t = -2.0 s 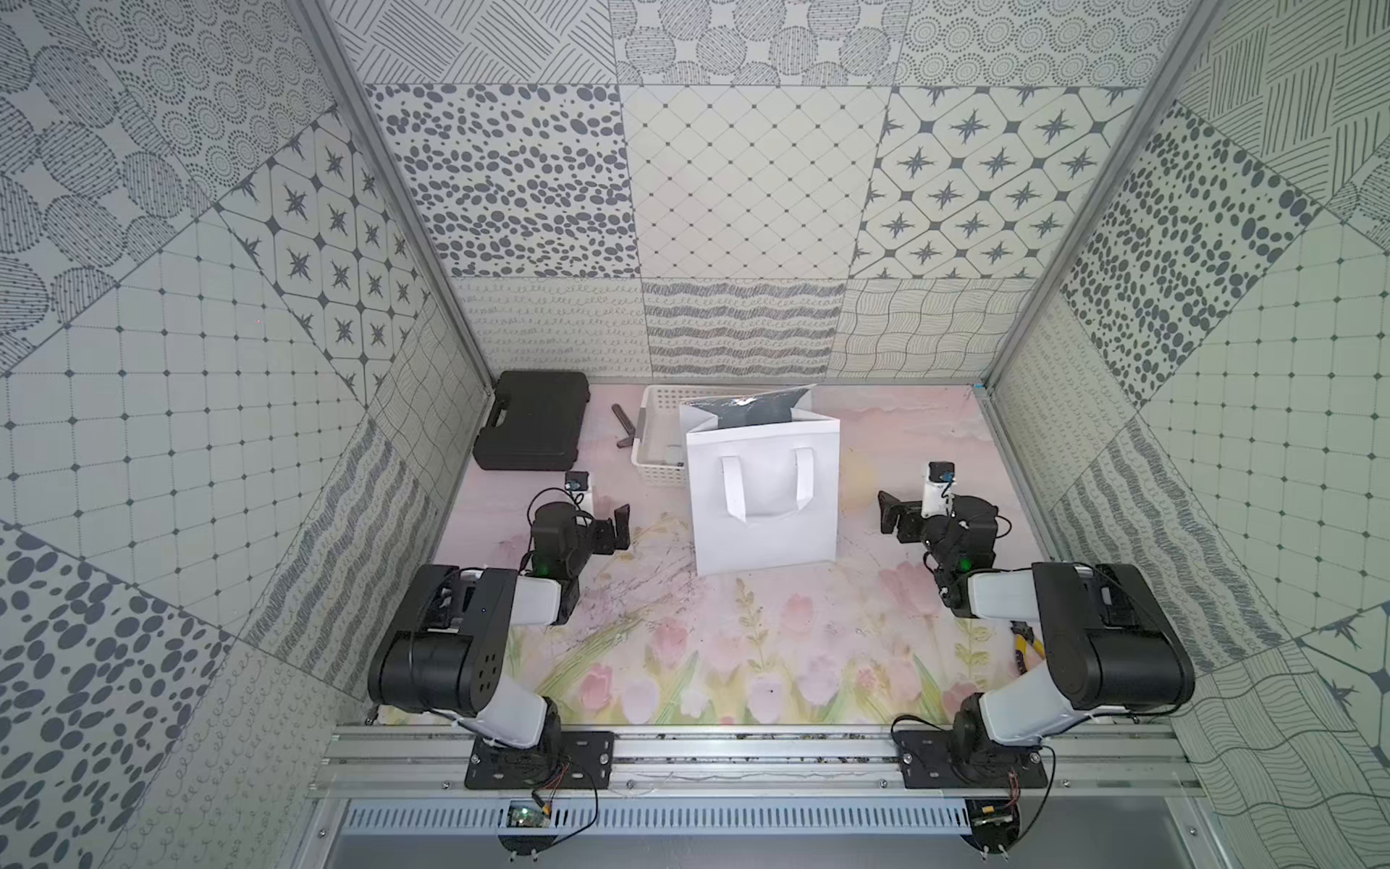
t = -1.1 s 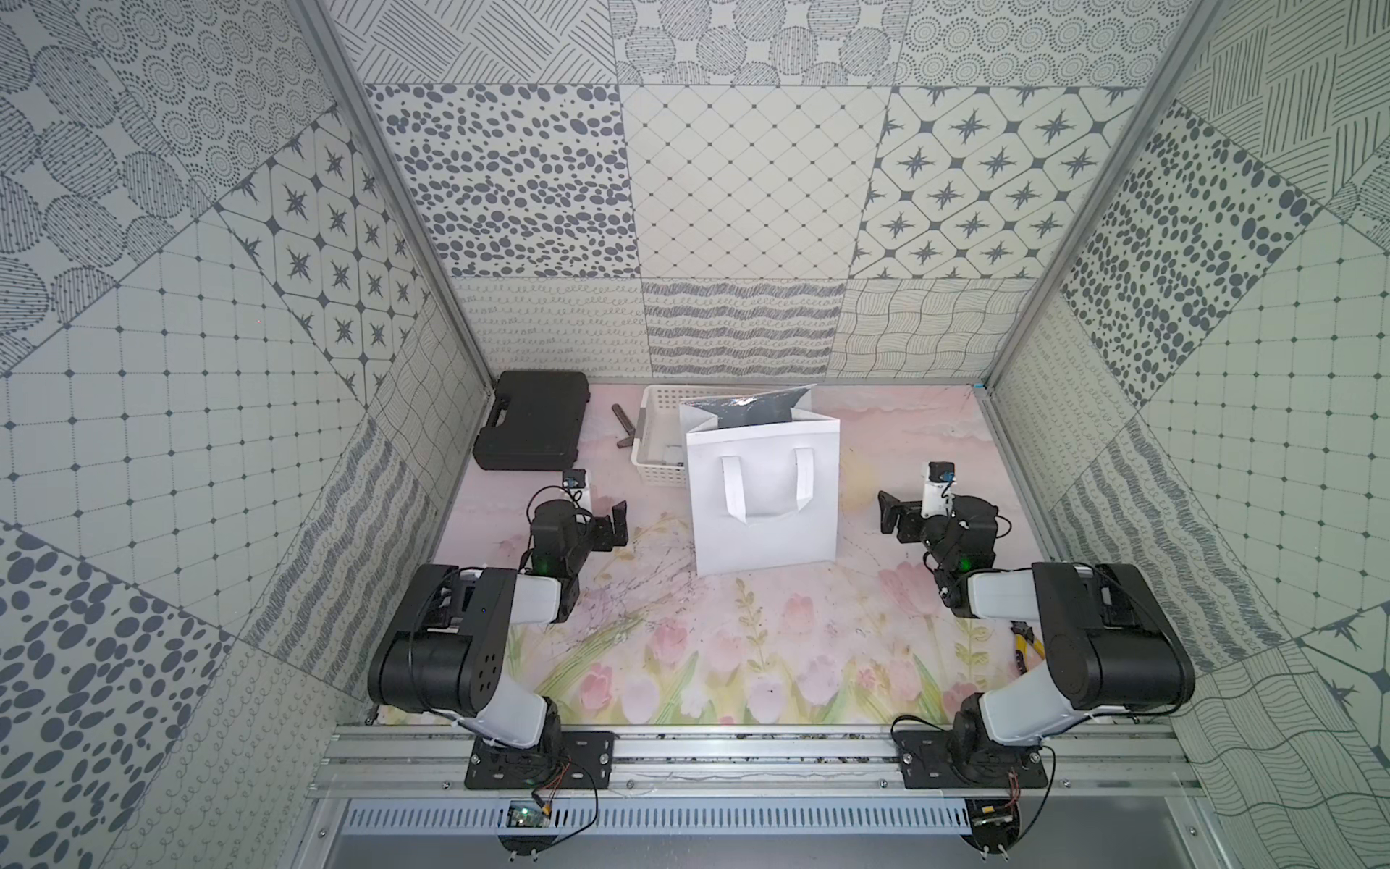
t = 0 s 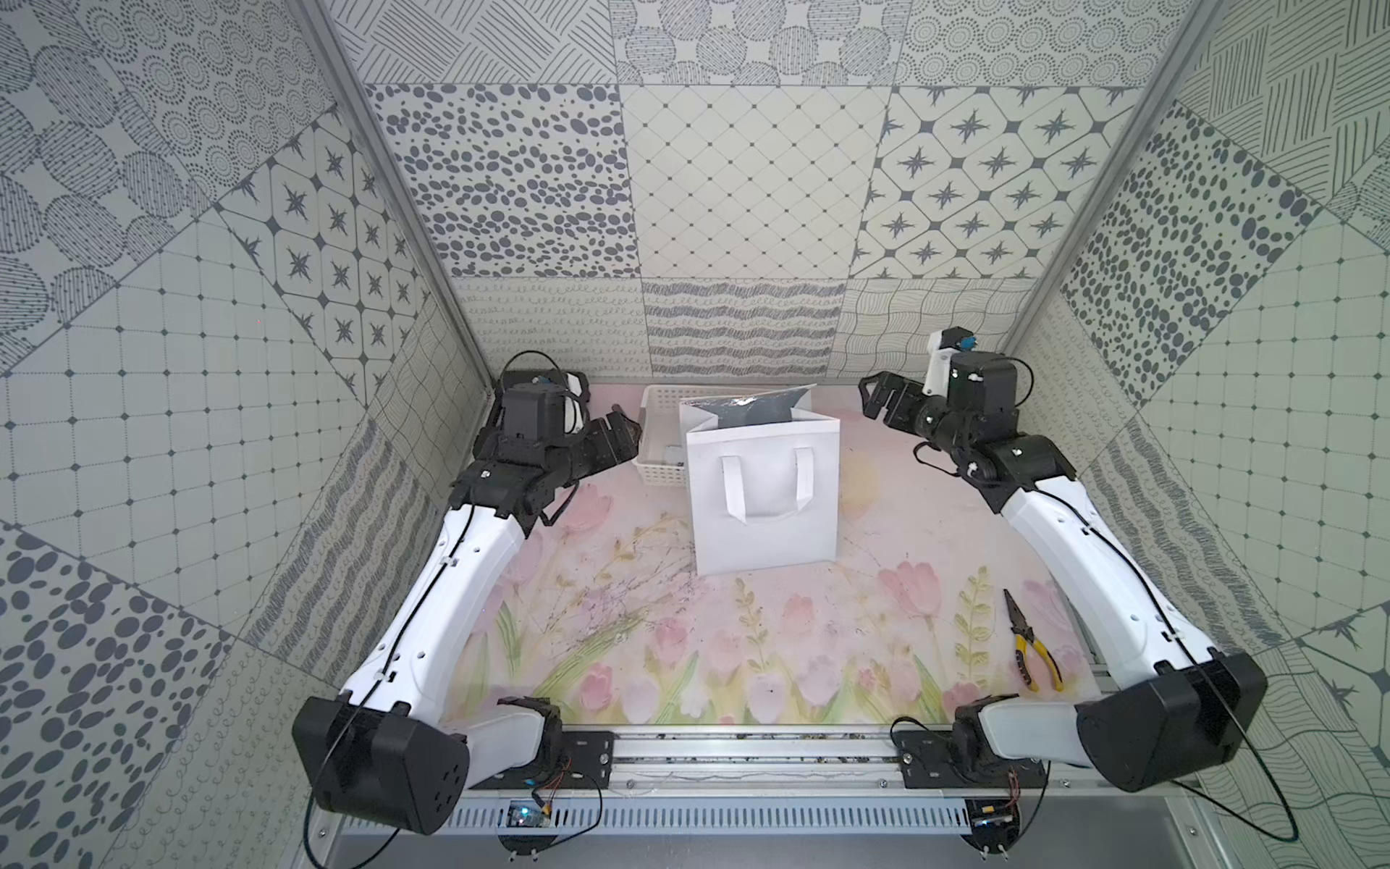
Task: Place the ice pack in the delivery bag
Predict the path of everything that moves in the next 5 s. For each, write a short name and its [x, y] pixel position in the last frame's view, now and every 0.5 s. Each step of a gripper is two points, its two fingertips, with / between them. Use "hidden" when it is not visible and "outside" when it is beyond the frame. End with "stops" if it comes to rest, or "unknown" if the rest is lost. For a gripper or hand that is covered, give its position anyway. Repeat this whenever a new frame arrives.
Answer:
white insulated delivery bag: [762, 482] [773, 502] [773, 526] [773, 524] [771, 521] [771, 525] [824, 510] [859, 497] [854, 501] [864, 523] [862, 528]
white plastic basket: [710, 434] [710, 434] [710, 434] [710, 434] [710, 434] [710, 434] [710, 434] [710, 434] [705, 447] [684, 495] [684, 495]
white ice pack: hidden hidden [741, 428] [741, 428] [741, 428] [741, 428] [741, 428] [741, 428] [738, 438] [730, 478] [730, 478]
robot's left gripper: [595, 447]/[637, 429] [647, 453]/[689, 437] [689, 466]/[730, 466] [695, 464]/[727, 473] [696, 464]/[727, 475] [699, 471]/[730, 483] [693, 444]/[734, 457] [716, 425]/[747, 424] [711, 478]/[736, 477] [674, 530]/[702, 529] [702, 512]/[730, 489]
robot's right gripper: [862, 382]/[911, 398] [812, 435]/[844, 436] [826, 468]/[842, 467] [825, 464]/[857, 461] [812, 475]/[836, 472] [795, 468]/[822, 463] [870, 456]/[871, 456] [913, 465]/[914, 466] stops

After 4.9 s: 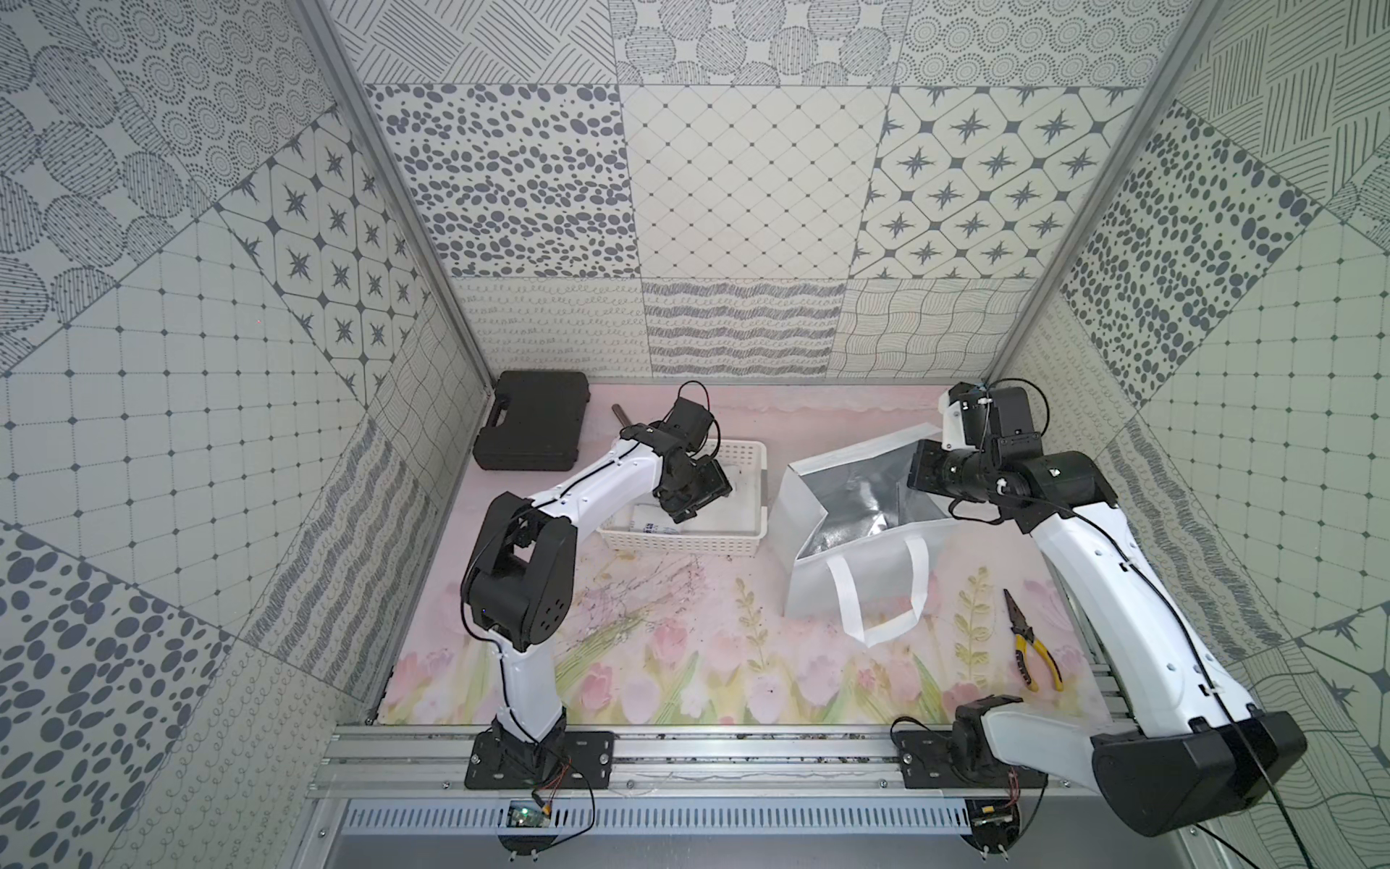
white ice pack: [730, 478] [730, 478] [729, 480] [728, 480] [728, 445] hidden hidden hidden hidden hidden hidden
ice pack with blue print: [658, 519] [660, 517] [659, 513] [655, 496] stops
robot's left gripper: [696, 513]/[726, 495] [713, 501]/[732, 470] [722, 488]/[732, 468] [710, 483]/[722, 467] [732, 416]/[752, 405] [853, 458]/[875, 465] [854, 526]/[873, 539] [838, 521]/[873, 551] [780, 439]/[823, 460] [666, 450]/[716, 451] [664, 457]/[709, 461]

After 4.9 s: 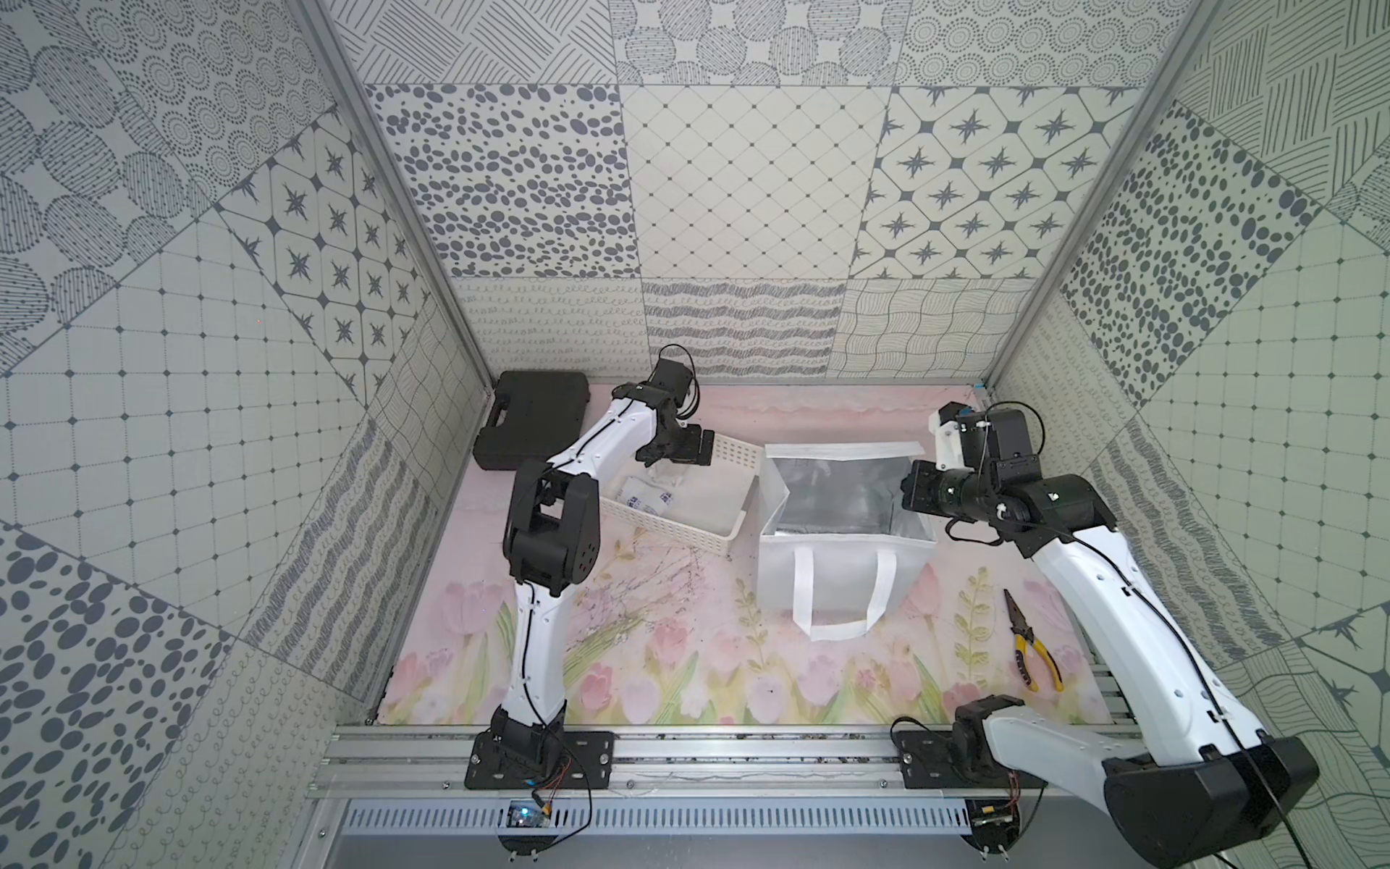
white ice pack: [673, 467] [673, 467] [673, 467] [681, 457] [723, 453] [817, 476] hidden hidden hidden hidden hidden
robot's left gripper: [663, 457]/[708, 459] [660, 454]/[703, 460] [665, 463]/[696, 467] [665, 472]/[697, 474] [723, 406]/[759, 411] [850, 463]/[882, 485] [846, 526]/[875, 552] [825, 470]/[869, 504] [682, 432]/[735, 434] [629, 494]/[673, 468] [629, 507]/[667, 480]

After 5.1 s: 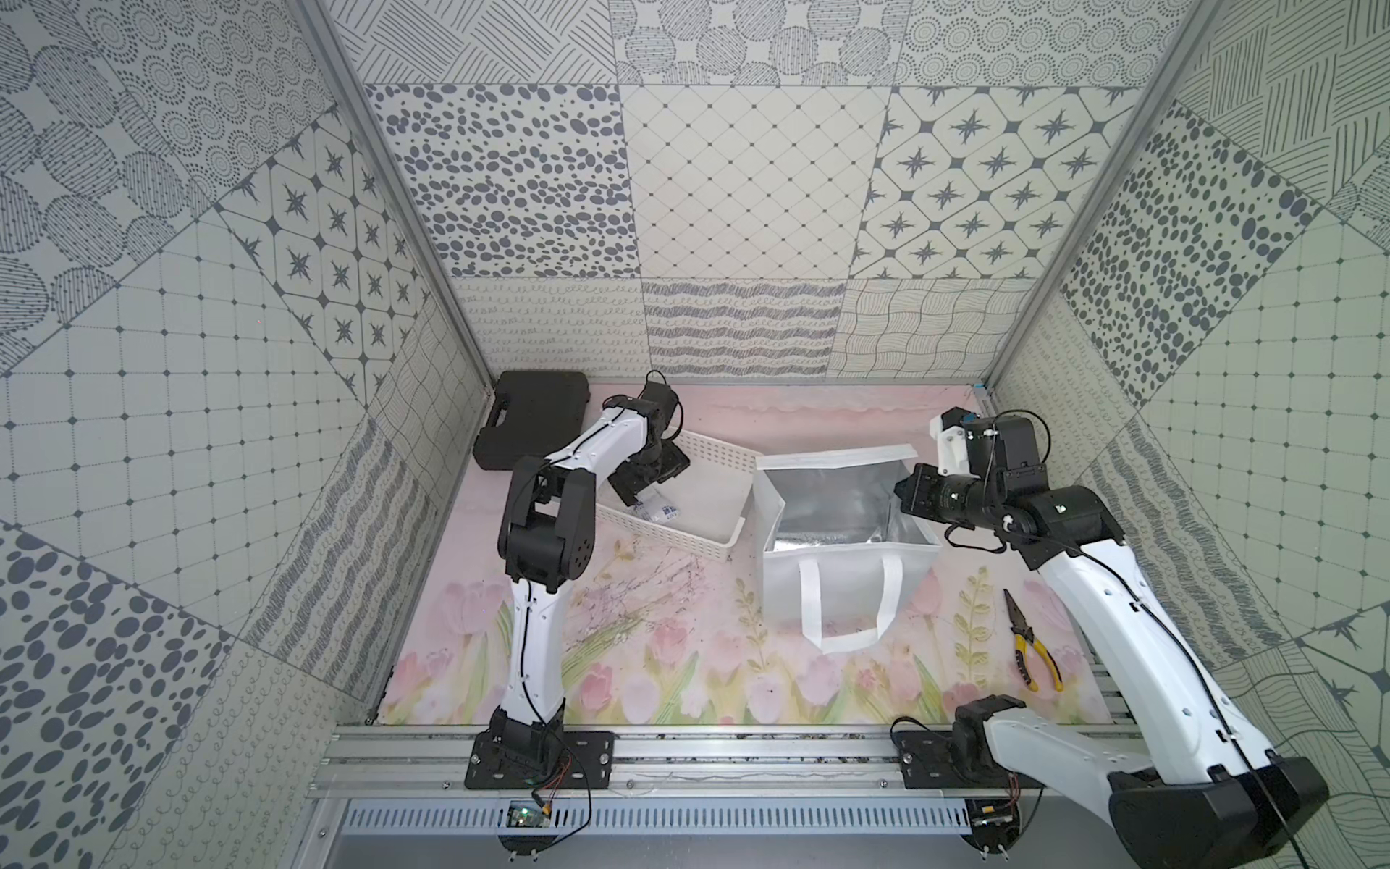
white insulated delivery bag: [845, 541] [847, 541] [849, 541] [849, 541] [849, 541] [849, 541] [849, 541] [847, 539] [835, 528] [821, 524] [821, 527]
ice pack with blue print: [652, 504] [657, 506] [658, 510] [662, 514] [685, 478] [797, 480] hidden hidden hidden hidden hidden
robot's left gripper: [637, 503]/[675, 477] [653, 487]/[696, 468] [647, 506]/[694, 503] [655, 514]/[686, 516] [672, 474]/[705, 474] [798, 431]/[831, 445] [847, 517]/[876, 539] [834, 506]/[877, 543] [786, 444]/[835, 479] [754, 469]/[799, 494] [751, 474]/[792, 492]
robot's right gripper: [895, 488]/[897, 489] [894, 490]/[896, 490] [894, 492]/[895, 492] [893, 491]/[895, 492] [893, 491]/[895, 491] [892, 487]/[893, 488] [887, 488]/[889, 488] [889, 488]/[890, 488] [881, 459]/[882, 459] [847, 424]/[855, 424] [861, 430]/[877, 429]

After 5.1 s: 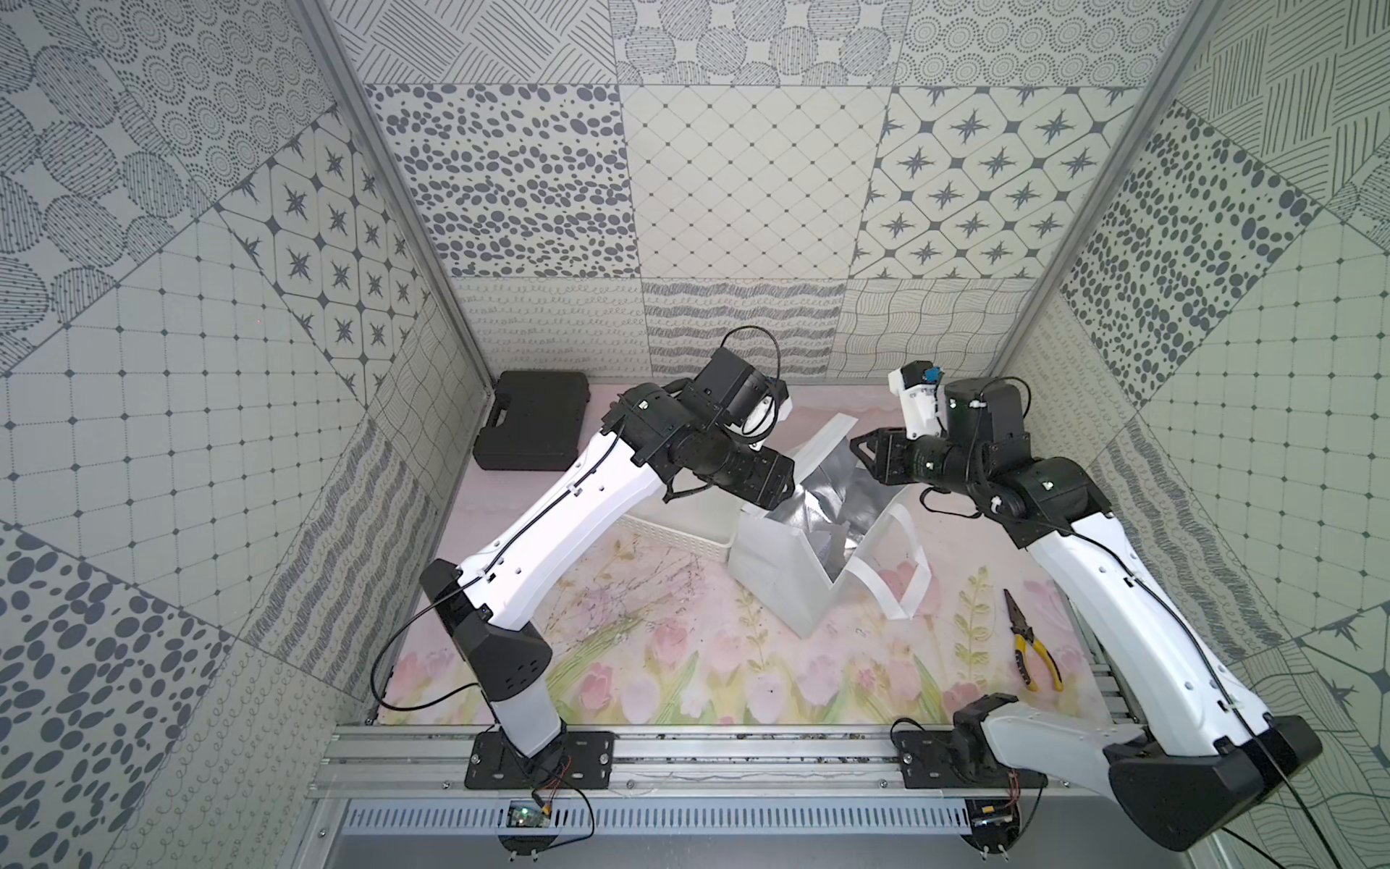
robot's left gripper: [751, 475]/[791, 492] [737, 480]/[775, 495] [732, 486]/[753, 495] [741, 476]/[753, 481] [747, 479]/[749, 479] [750, 480]/[751, 481] stops
robot's right gripper: [850, 445]/[865, 444] [791, 483]/[801, 482] [770, 465]/[780, 463] [770, 465]/[780, 463] [771, 465]/[781, 463] [843, 472]/[870, 475] [842, 488]/[870, 495] [868, 483]/[901, 493] [862, 493]/[895, 504] [877, 499]/[909, 513] [865, 479]/[895, 493]

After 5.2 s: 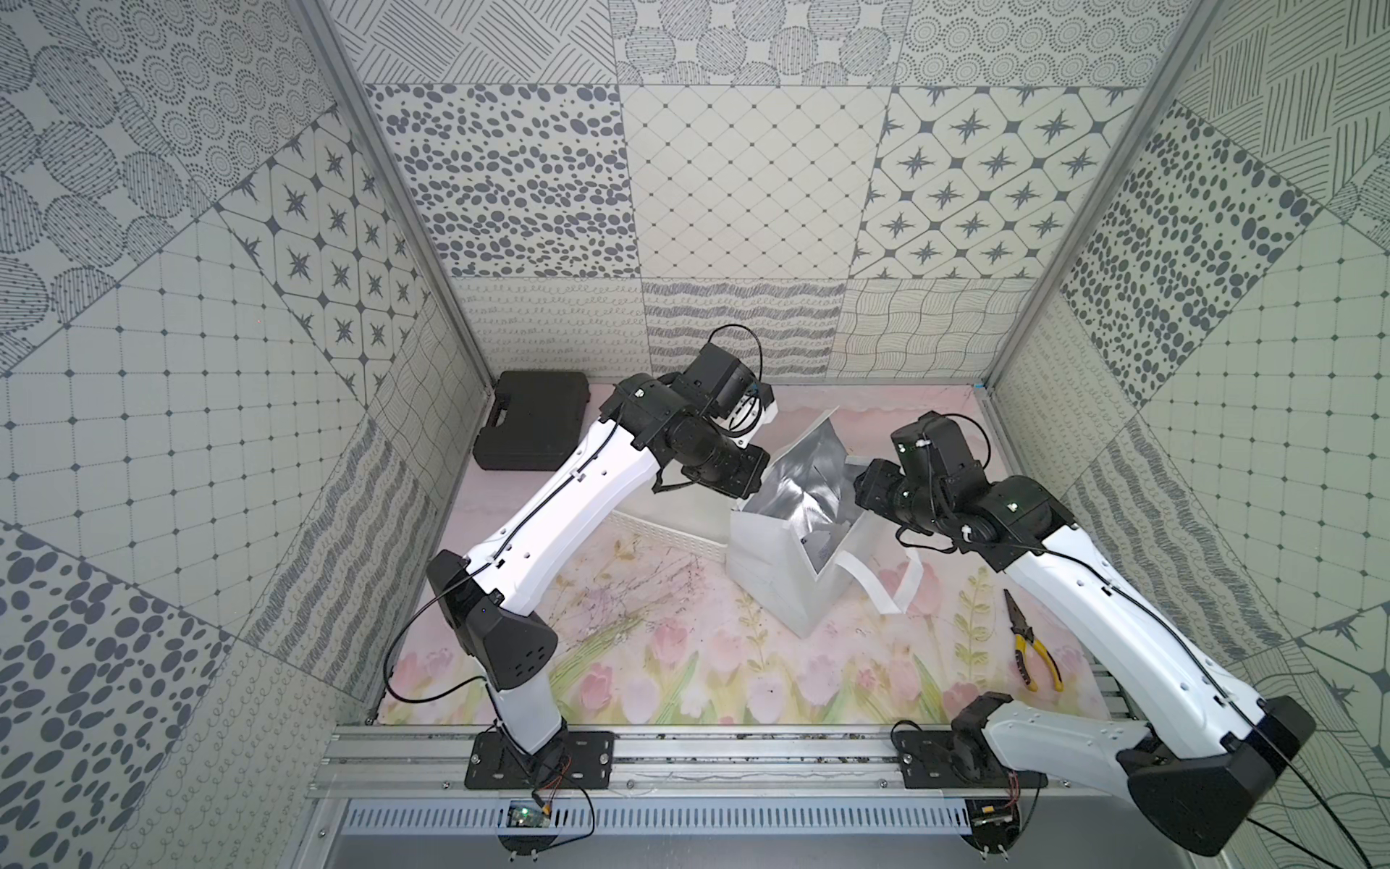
robot's right gripper: [857, 481]/[885, 494] [875, 475]/[877, 476] [847, 451]/[866, 454] [809, 474]/[830, 464] [787, 487]/[807, 471] [760, 514]/[776, 492] [766, 516]/[782, 496] [766, 506]/[776, 492] stops

